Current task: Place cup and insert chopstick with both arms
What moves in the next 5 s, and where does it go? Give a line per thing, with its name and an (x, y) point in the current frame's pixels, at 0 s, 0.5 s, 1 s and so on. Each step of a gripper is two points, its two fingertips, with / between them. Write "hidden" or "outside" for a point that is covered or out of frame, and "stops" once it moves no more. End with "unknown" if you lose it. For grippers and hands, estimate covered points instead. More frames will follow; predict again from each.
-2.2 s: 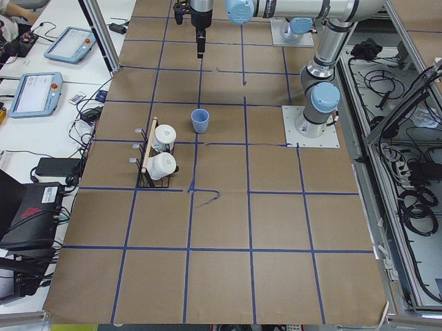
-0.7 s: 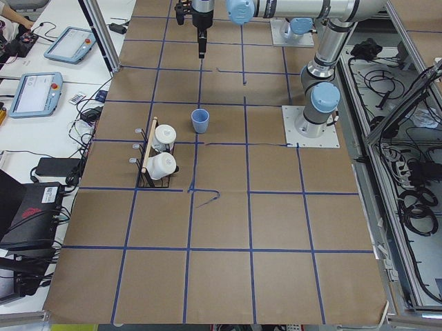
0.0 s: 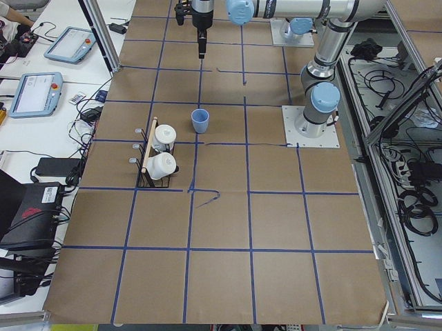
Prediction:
light blue cup: (200, 121) (200, 121) (200, 121) (200, 121) (200, 121) (200, 121) (200, 121) (200, 121) (200, 121) (200, 117) (197, 102)
black gripper: (202, 59)/(202, 54) (202, 59)/(202, 54) (202, 59)/(202, 54) (201, 61)/(201, 57) (200, 71)/(200, 66) (196, 104)/(196, 99) (192, 114)/(193, 109) (191, 122)/(192, 117) (195, 127)/(195, 121) (197, 126)/(198, 120) (195, 109)/(196, 104)

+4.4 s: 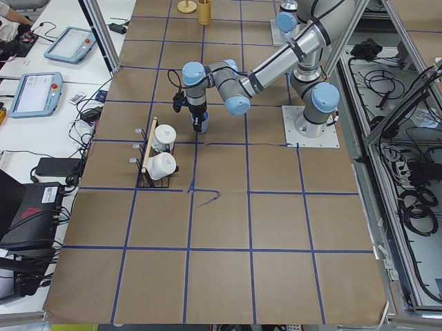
light blue cup: (200, 121) (198, 106) (196, 90) (193, 76) (194, 71) (194, 67) (195, 63) stops
black gripper: (198, 131)/(198, 125) (196, 114)/(196, 108) (194, 96)/(194, 92) (193, 80)/(193, 76) (193, 76)/(193, 71) (194, 71)/(194, 67) (195, 67)/(195, 62) (195, 68)/(195, 61) (187, 62)/(187, 57) (188, 62)/(188, 58) (190, 64)/(190, 59)

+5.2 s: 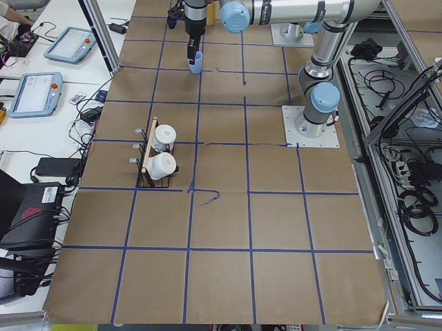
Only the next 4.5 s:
black gripper: (191, 64)/(191, 59) (196, 61)/(196, 57) (200, 59)/(200, 55) stops

